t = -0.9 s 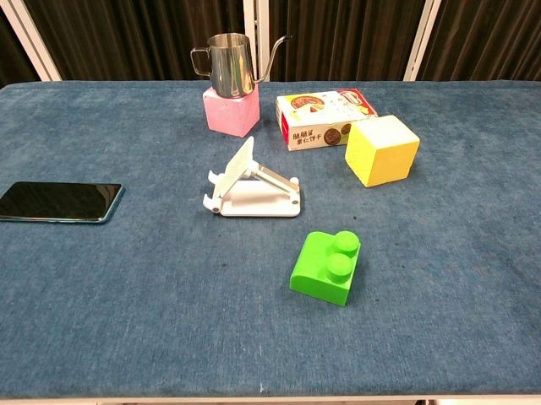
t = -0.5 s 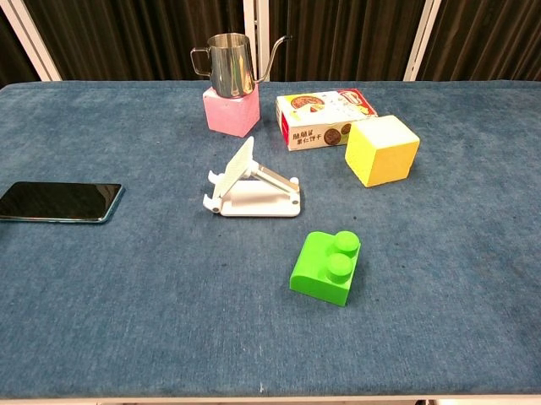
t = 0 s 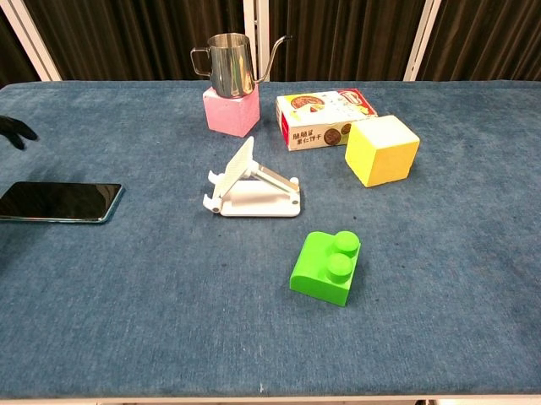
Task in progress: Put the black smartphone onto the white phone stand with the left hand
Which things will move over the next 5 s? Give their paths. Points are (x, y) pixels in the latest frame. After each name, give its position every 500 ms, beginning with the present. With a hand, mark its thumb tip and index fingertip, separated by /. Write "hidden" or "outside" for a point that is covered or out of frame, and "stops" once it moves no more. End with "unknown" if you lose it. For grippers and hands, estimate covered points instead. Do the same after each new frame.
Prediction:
black smartphone: (59, 202) (59, 202) (59, 202) (64, 194) (65, 181) (112, 131) (175, 110) (218, 117) (237, 126) (239, 137) (243, 146)
left robot hand: (0, 192)/(38, 138) (35, 219)/(74, 167) (52, 225)/(87, 176) (64, 216)/(90, 171) (70, 203)/(87, 159) (114, 154)/(129, 105) (181, 132)/(188, 84) (226, 141)/(229, 89) (246, 149)/(247, 100) (247, 159)/(248, 111) (247, 178)/(241, 98)

